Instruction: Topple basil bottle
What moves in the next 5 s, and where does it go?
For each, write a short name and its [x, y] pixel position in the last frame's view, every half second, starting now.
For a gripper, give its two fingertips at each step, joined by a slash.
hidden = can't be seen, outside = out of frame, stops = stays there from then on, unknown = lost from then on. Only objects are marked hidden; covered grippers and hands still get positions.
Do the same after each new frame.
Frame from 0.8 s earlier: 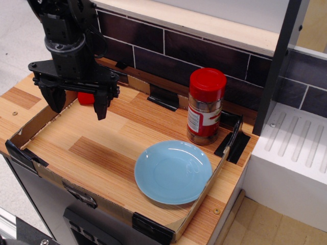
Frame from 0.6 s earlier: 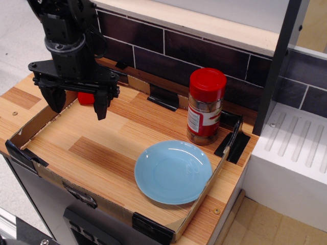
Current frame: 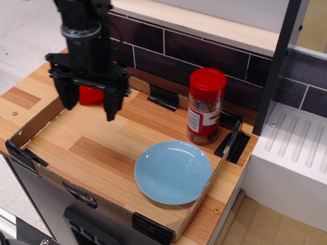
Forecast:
basil bottle with red cap: [205, 106] [205, 106] [206, 106] [206, 105] [206, 105] [206, 104] [205, 103] [192, 94] [175, 86] [167, 86] [154, 90]
black robot gripper: [69, 109]/[110, 121] [108, 92]/[151, 106] [142, 92]/[184, 107] [176, 92]/[218, 108] [184, 89]/[224, 106] [185, 86]/[223, 104] [186, 83]/[223, 101] [172, 70]/[206, 88] [157, 62]/[181, 78] [151, 67]/[168, 80] [137, 76]/[152, 88]

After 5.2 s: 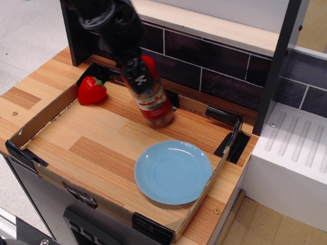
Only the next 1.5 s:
basil bottle with red cap: [148, 91] [130, 95] [119, 107] [118, 111]
black robot gripper: [130, 79]/[145, 92] [99, 90]/[109, 105] [83, 111]/[93, 130] [80, 121]/[94, 143]

